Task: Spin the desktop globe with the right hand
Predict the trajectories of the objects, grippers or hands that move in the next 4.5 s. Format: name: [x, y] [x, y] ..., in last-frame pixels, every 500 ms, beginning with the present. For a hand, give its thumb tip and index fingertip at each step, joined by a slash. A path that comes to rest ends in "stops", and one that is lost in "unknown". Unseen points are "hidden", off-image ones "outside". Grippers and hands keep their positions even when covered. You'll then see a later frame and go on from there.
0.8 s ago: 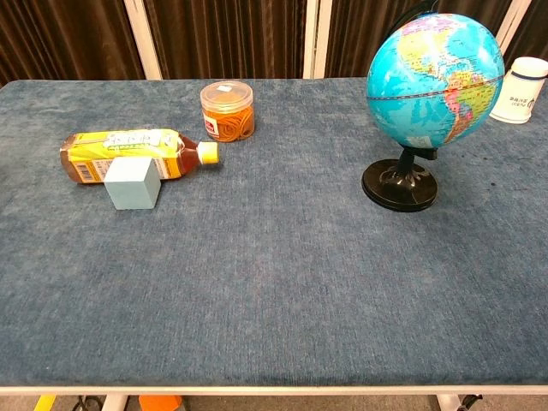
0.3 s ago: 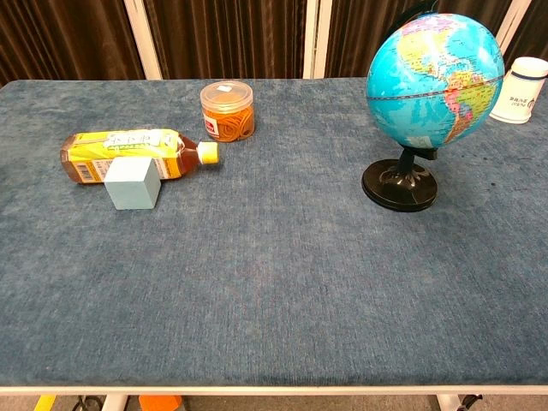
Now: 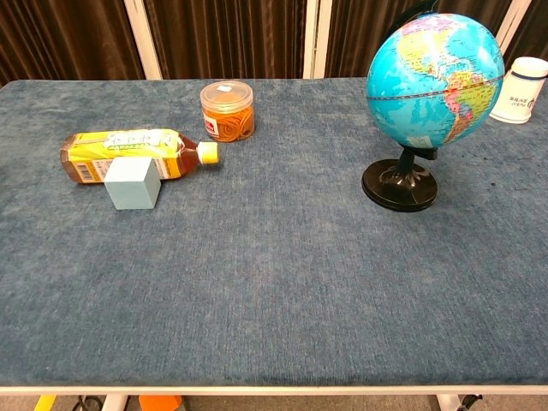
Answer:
right black robot hand: outside [539, 126]/[495, 22] [512, 140]/[470, 39] [546, 146]/[526, 39] outside outside [530, 141]/[499, 41] outside [531, 148]/[490, 45] [531, 154]/[492, 53]

